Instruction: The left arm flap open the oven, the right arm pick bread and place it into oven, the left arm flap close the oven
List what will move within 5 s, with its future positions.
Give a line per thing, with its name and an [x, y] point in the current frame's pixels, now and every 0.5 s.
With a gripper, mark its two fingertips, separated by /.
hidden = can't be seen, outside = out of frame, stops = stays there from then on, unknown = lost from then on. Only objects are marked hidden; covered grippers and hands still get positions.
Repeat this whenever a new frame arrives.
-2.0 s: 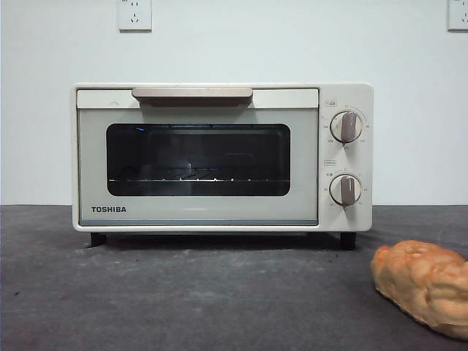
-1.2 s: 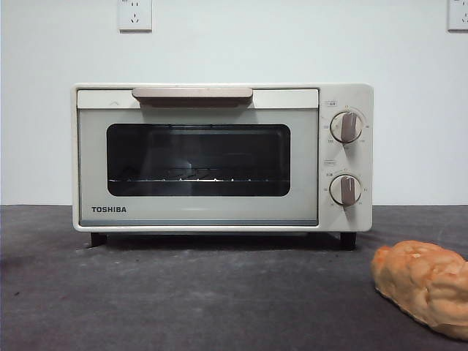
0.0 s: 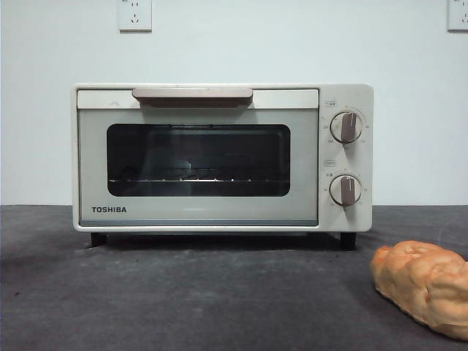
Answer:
golden bread loaf: [428, 288] [428, 288] [427, 264] [423, 199] [426, 93] [434, 38] [435, 39] [435, 39] [432, 43] [367, 75] [260, 123]
oven door with glass window: [198, 157] [198, 157] [198, 157] [198, 157] [198, 157] [198, 157] [197, 158] [190, 176] [187, 243] stops
left gripper: outside outside outside outside [163, 51]/[168, 47] [178, 71]/[183, 66] [191, 95]/[197, 91] [197, 129]/[205, 124] [170, 125]/[180, 121] [119, 57]/[126, 53] outside
right gripper: outside [416, 195]/[467, 199] [385, 241]/[449, 237] [385, 190]/[439, 186] [395, 92]/[440, 89] [408, 40]/[449, 37] [410, 42]/[451, 39] [410, 42]/[451, 39] [405, 45]/[447, 42] [335, 72]/[382, 74] [234, 112]/[280, 119]

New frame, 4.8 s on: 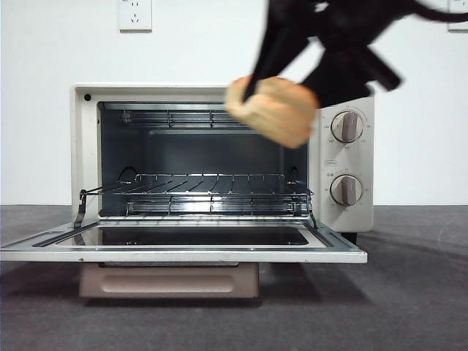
golden bread loaf: [273, 110] [238, 144] [214, 166] [211, 170] stops
left gripper: outside outside outside outside outside outside [10, 80]/[20, 73] [30, 95]/[37, 88] [10, 169]/[17, 162] [11, 226]/[18, 220] [22, 266]/[29, 259]
right gripper: [244, 100]/[292, 107] [217, 132]/[258, 140] [195, 155]/[238, 165] [184, 147]/[243, 161] [189, 94]/[254, 111] [248, 29]/[314, 51] [320, 12]/[383, 42] [349, 3]/[408, 36] [357, 1]/[414, 36] stops

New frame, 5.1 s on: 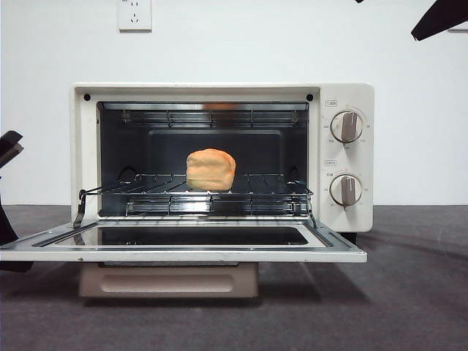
oven door with glass window: [187, 246] [190, 240] [190, 174] [196, 162] [199, 157] stops
left gripper: [25, 271]/[32, 263] [32, 273]/[39, 265] [70, 211]/[75, 204] [75, 168]/[78, 161] [71, 110]/[73, 104] outside outside outside outside outside outside
right gripper: [358, 1]/[415, 37] [358, 1]/[415, 37] [358, 2]/[415, 37] [359, 2]/[416, 39] [357, 1]/[414, 38] [354, 0]/[412, 35] [357, 2]/[407, 32] [375, 9]/[390, 22] [379, 11]/[387, 20] stops

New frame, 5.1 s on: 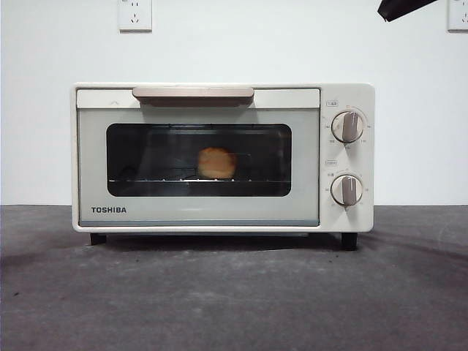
right gripper: [379, 11]/[388, 20] [379, 11]/[388, 20] [379, 11]/[388, 20] [379, 11]/[388, 20] [379, 11]/[388, 20] [380, 11]/[389, 21] [429, 24]/[435, 31] outside outside outside outside

